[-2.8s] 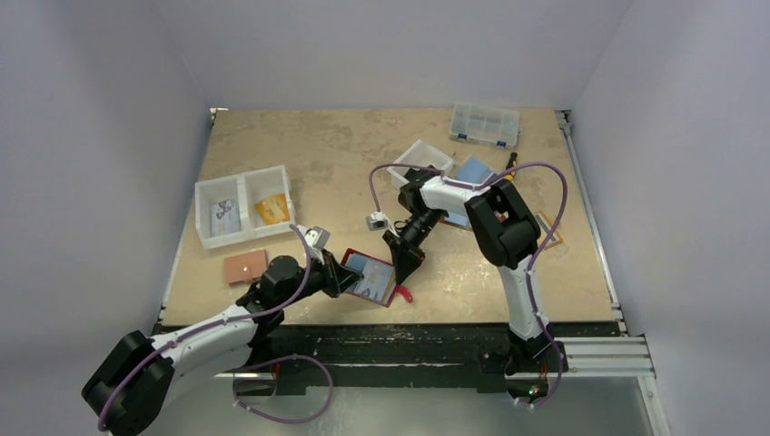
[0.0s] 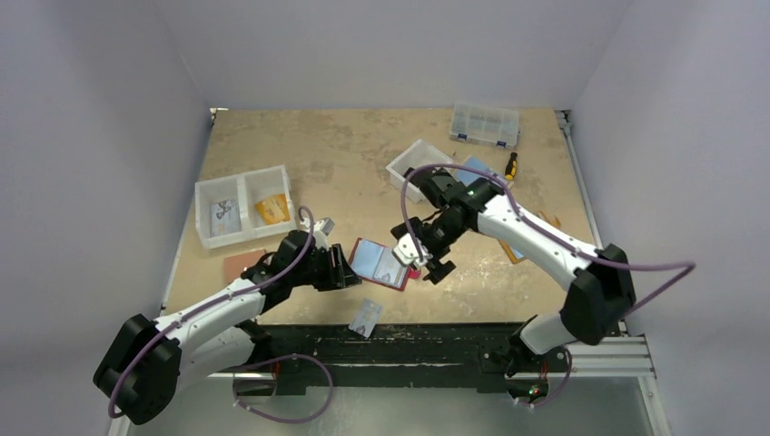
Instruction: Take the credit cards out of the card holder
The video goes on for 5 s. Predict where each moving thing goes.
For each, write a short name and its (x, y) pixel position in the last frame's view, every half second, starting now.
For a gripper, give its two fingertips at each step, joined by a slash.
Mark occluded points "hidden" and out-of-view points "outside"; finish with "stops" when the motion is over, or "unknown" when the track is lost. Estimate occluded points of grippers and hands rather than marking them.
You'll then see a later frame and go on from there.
pale blue patterned card: (366, 318) (366, 318) (366, 318) (365, 317) (365, 316) (364, 315) (361, 304) (372, 278) (380, 260) (372, 256) (348, 239)
left gripper: (355, 276)/(360, 282) (354, 277)/(360, 284) (354, 279)/(360, 286) (354, 280)/(360, 287) (354, 282)/(359, 289) (354, 284)/(359, 290) (352, 269)/(361, 278) (355, 246)/(355, 263) (359, 239)/(351, 258) (362, 242)/(358, 253) (346, 230)/(343, 235)
right gripper: (411, 270)/(431, 282) (393, 291)/(405, 304) (375, 312)/(380, 326) (368, 317)/(372, 330) (366, 317)/(369, 327) (364, 318)/(367, 325) (359, 305)/(362, 311) (367, 280)/(371, 286) (375, 264)/(380, 274) (370, 255)/(376, 275) (376, 250)/(384, 272)

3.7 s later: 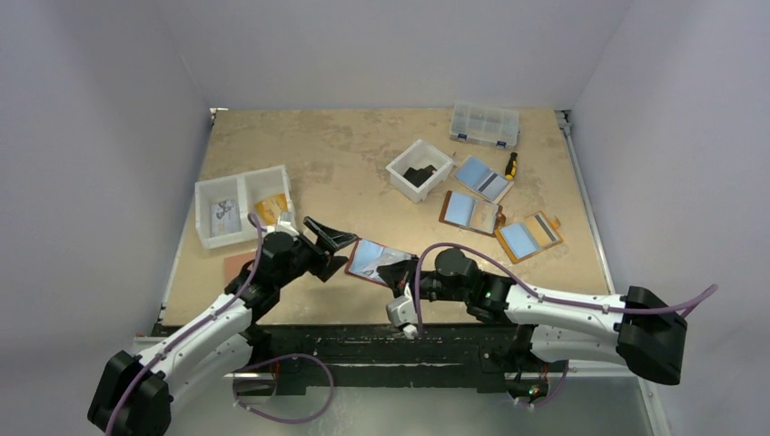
pale blue patterned card: (384, 263) (376, 258) (369, 254) (320, 218) (259, 202) (228, 200) (223, 209) (224, 214) stops
left gripper: (357, 237)/(348, 260) (361, 241)/(354, 255) (364, 244)/(361, 250) (320, 209)/(316, 215) (261, 192)/(257, 198) (224, 186)/(221, 192) (221, 190)/(219, 196) (227, 181)/(220, 191) (232, 166)/(219, 181) (306, 195)/(290, 211) (367, 237)/(356, 246)
right gripper: (378, 269)/(381, 273) (373, 260)/(378, 274) (368, 251)/(375, 276) (389, 252)/(397, 267) (416, 245)/(439, 248) (419, 248)/(446, 250) (417, 251)/(445, 252) (420, 254)/(448, 255) (424, 260)/(452, 260) (412, 266)/(433, 265) (404, 262)/(413, 261)

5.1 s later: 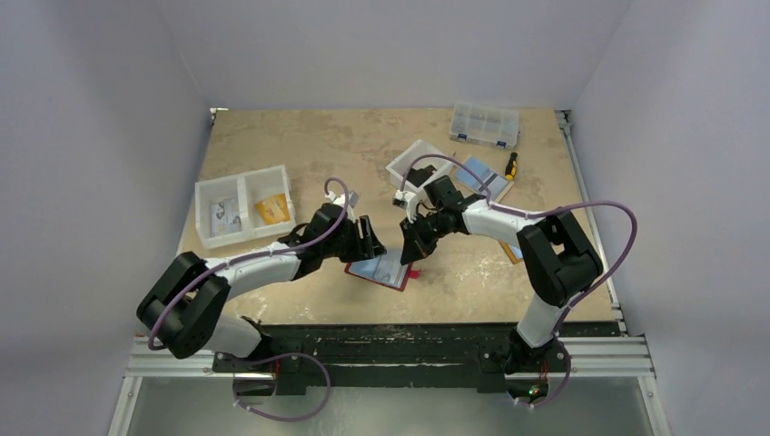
red card holder: (380, 264) (380, 264) (386, 266) (400, 272) stops
grey card with black stripe: (392, 267) (392, 267) (398, 268) (412, 269) stops
left gripper: (385, 249)/(375, 257) (390, 255)/(380, 260) (396, 259)/(386, 264) (404, 261)/(393, 268) (404, 262)/(393, 270) (405, 261)/(395, 270) (399, 265)/(390, 273) stops

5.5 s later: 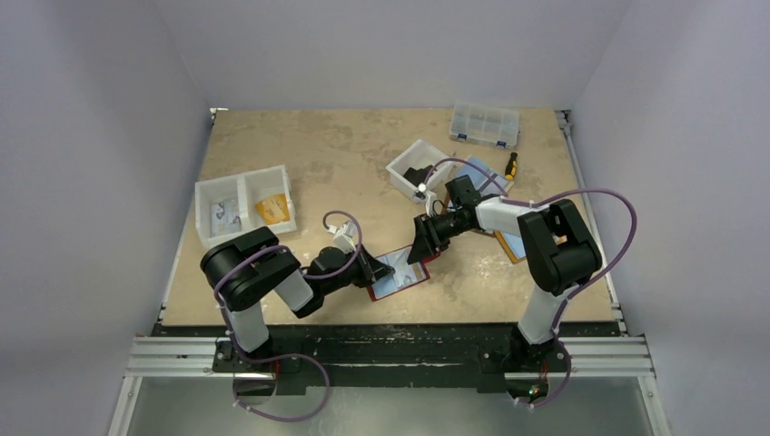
red card holder: (397, 272) (398, 272) (400, 272) (401, 272) (403, 271) (405, 269) (409, 261) stops
grey card with black stripe: (408, 267) (409, 267) (411, 267) (412, 267) (414, 266) (415, 264) (416, 258) (415, 255) (408, 250) hidden hidden
left gripper: (395, 269)/(391, 273) (396, 269)/(392, 273) (398, 270)/(394, 274) (400, 267)/(392, 273) (401, 260)/(388, 272) (401, 252)/(383, 269) (396, 248)/(381, 266) (397, 254)/(381, 271) (423, 256)/(417, 277) (430, 254)/(427, 273) (427, 254)/(421, 269)
right gripper: (408, 261)/(420, 258) (407, 259)/(418, 256) (407, 257)/(417, 254) (408, 255)/(417, 252) (410, 252)/(417, 250) (413, 248)/(418, 246) (415, 242)/(419, 240) stops

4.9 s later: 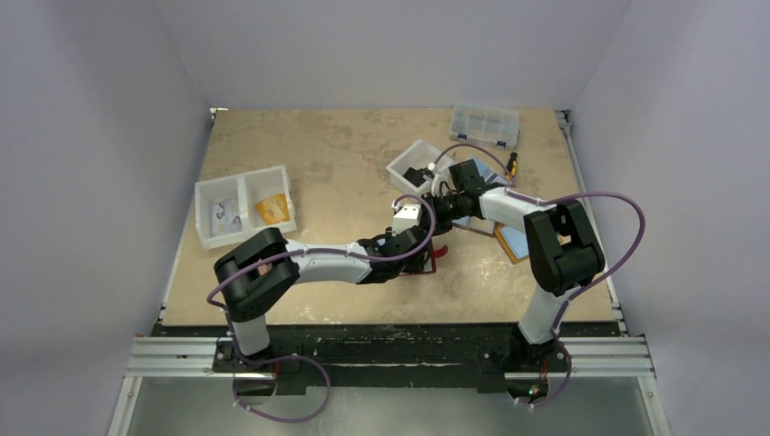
red card holder: (405, 257) (413, 259) (402, 259) (402, 259) (401, 258) (399, 254) (397, 249) (395, 245) (395, 243) (395, 242) (392, 250)
grey card with black stripe: hidden (402, 257) (392, 257) (391, 257) (391, 256) (392, 252) (392, 246) (393, 243) (395, 241) (396, 242) (398, 249)
left gripper: (430, 254)/(424, 270) (408, 252)/(403, 265) (396, 256)/(388, 266) (390, 257)/(383, 264) (388, 256)/(384, 261) (390, 254)/(386, 258) (390, 250)/(386, 254) (391, 247)/(387, 252) (391, 246)/(387, 251) (390, 245)/(386, 250) (382, 252)/(378, 256)
right gripper: (416, 237)/(422, 235) (407, 240)/(421, 237) (407, 244)/(432, 240) (408, 251)/(436, 247) (405, 258)/(432, 254) (401, 254)/(424, 249) (404, 247)/(417, 243) (403, 246)/(413, 243) (403, 246)/(411, 244) (403, 248)/(409, 246) (404, 254)/(409, 252)

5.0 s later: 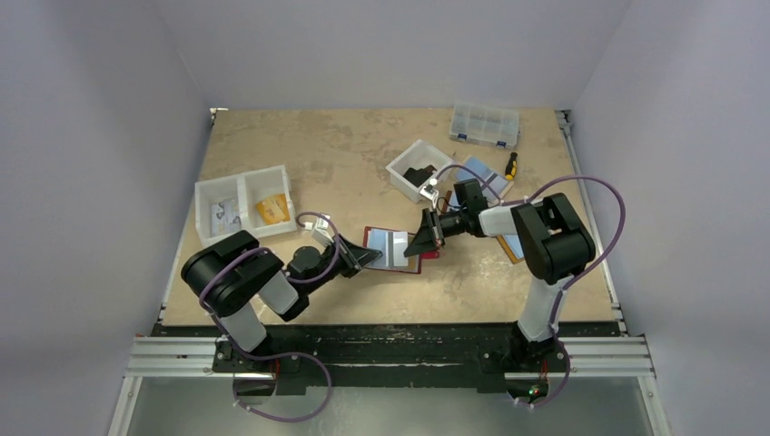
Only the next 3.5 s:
grey card with black stripe: (398, 249) (402, 247) (404, 242) (409, 242) (411, 237) (405, 226) (400, 224) (398, 224)
left gripper: (381, 253)/(378, 257) (377, 252)/(371, 259) (370, 230)/(356, 245) (360, 212)/(345, 235) (376, 198)/(362, 226) (396, 189)/(384, 224) (397, 193)/(390, 225) (396, 202)/(391, 223)
right gripper: (404, 254)/(409, 253) (409, 252)/(412, 252) (413, 247)/(416, 248) (418, 245)/(422, 246) (421, 239)/(425, 240) (416, 225)/(419, 228) (411, 223)/(413, 226) (408, 223)/(410, 228)

